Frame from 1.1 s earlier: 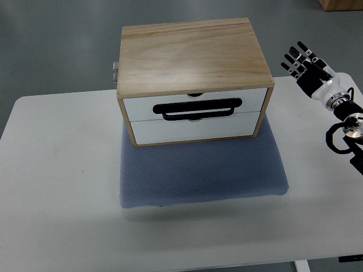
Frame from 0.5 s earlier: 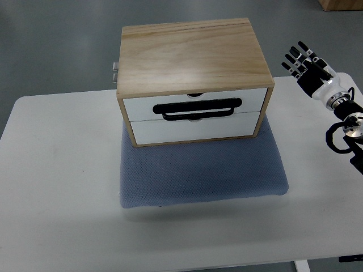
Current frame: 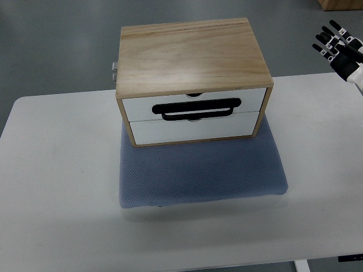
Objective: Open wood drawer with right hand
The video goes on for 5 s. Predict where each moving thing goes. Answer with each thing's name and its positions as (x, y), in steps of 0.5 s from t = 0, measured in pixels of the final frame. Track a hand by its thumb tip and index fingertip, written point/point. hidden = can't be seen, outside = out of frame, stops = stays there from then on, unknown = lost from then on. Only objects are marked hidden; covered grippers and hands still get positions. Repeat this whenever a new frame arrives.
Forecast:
white-fronted wooden drawer with black handle: (196, 104) (196, 104) (196, 104) (196, 104) (196, 104) (196, 104) (196, 104) (196, 104) (196, 108) (198, 109) (201, 111)
right robot hand: (337, 46)/(331, 21) (334, 24)/(331, 4) (313, 10)/(316, 0) (268, 43)/(258, 11) (217, 116)/(183, 60) (218, 141)/(183, 94) (222, 144)/(188, 100) (226, 143)/(194, 101) (226, 154)/(198, 112) (229, 155)/(197, 114) (235, 157)/(202, 116)

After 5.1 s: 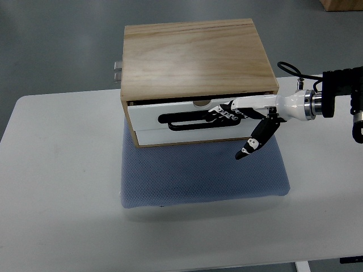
right robot hand: (237, 158)/(202, 117) (240, 162)/(206, 121) (239, 162)/(205, 121) (237, 162)/(201, 122) (237, 165)/(200, 126) (237, 168)/(199, 129) (238, 168)/(197, 129) outside outside outside (333, 39)/(330, 27)

